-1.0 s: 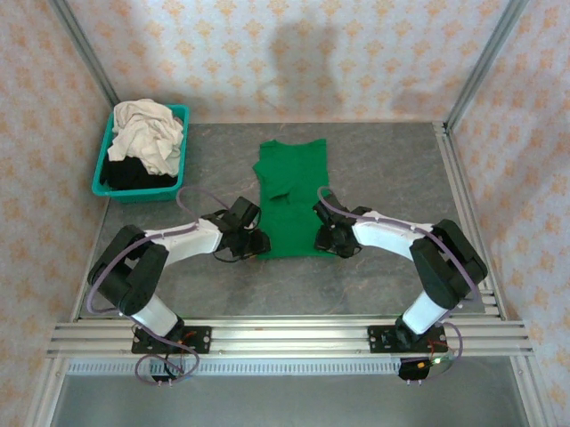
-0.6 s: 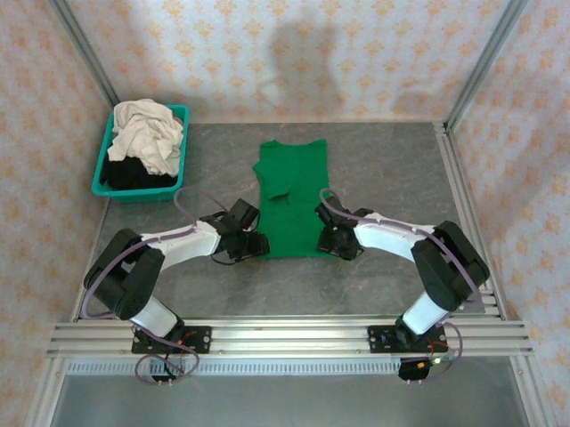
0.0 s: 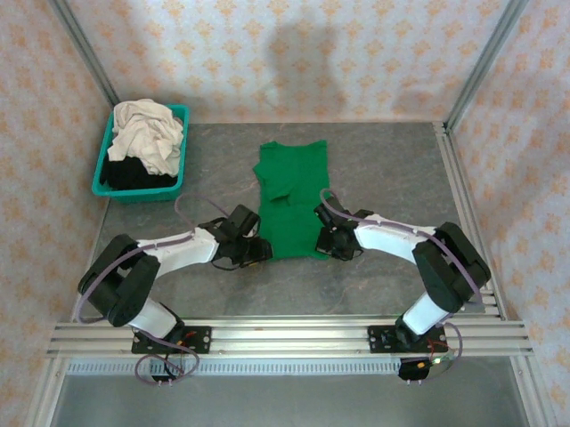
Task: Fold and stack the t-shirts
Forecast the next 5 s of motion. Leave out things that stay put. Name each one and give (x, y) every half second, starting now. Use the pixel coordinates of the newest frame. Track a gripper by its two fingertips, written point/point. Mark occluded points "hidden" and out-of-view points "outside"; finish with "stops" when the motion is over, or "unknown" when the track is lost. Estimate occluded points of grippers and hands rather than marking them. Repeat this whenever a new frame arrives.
green t-shirt: (294, 200) (294, 200) (295, 201) (295, 198) (297, 194) (300, 190) (300, 188) (299, 187) (299, 187) (302, 186) (315, 184)
robot's left gripper: (259, 259)/(269, 255) (256, 262)/(266, 259) (261, 255)/(261, 255) (254, 245)/(254, 245) (257, 200)/(257, 200) (261, 168)/(261, 168) (259, 160)/(262, 158) (262, 163)/(269, 161) (266, 171)/(272, 169) (239, 165)/(252, 161) (197, 191)/(215, 184)
robot's right gripper: (327, 250)/(328, 250) (328, 251)/(328, 251) (329, 248)/(329, 248) (335, 244)/(335, 244) (334, 198)/(334, 198) (329, 166)/(329, 166) (329, 156)/(338, 161) (314, 157)/(325, 162) (322, 159)/(335, 164) (288, 174)/(316, 176) (329, 199)/(356, 204)

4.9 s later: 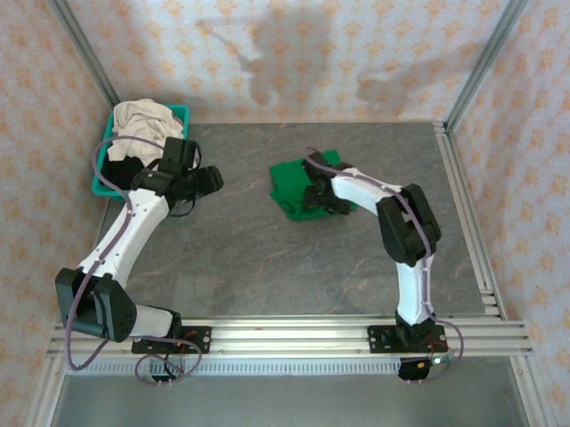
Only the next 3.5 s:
green t-shirt: (312, 185) (329, 179) (353, 176) (377, 173) (396, 158) stops
robot's left gripper: (199, 187)/(216, 180) (193, 194)/(218, 184) (184, 208)/(214, 195) (179, 210)/(210, 197) (179, 211)/(210, 199) (142, 237)/(175, 221) (144, 231)/(177, 222) (171, 205)/(202, 201)
robot's right gripper: (313, 204)/(340, 208) (339, 177)/(369, 185) (314, 171)/(340, 171) (371, 160)/(394, 170) (387, 141)/(408, 157) (380, 159)/(408, 173) (395, 197)/(425, 208) (392, 197)/(421, 207)

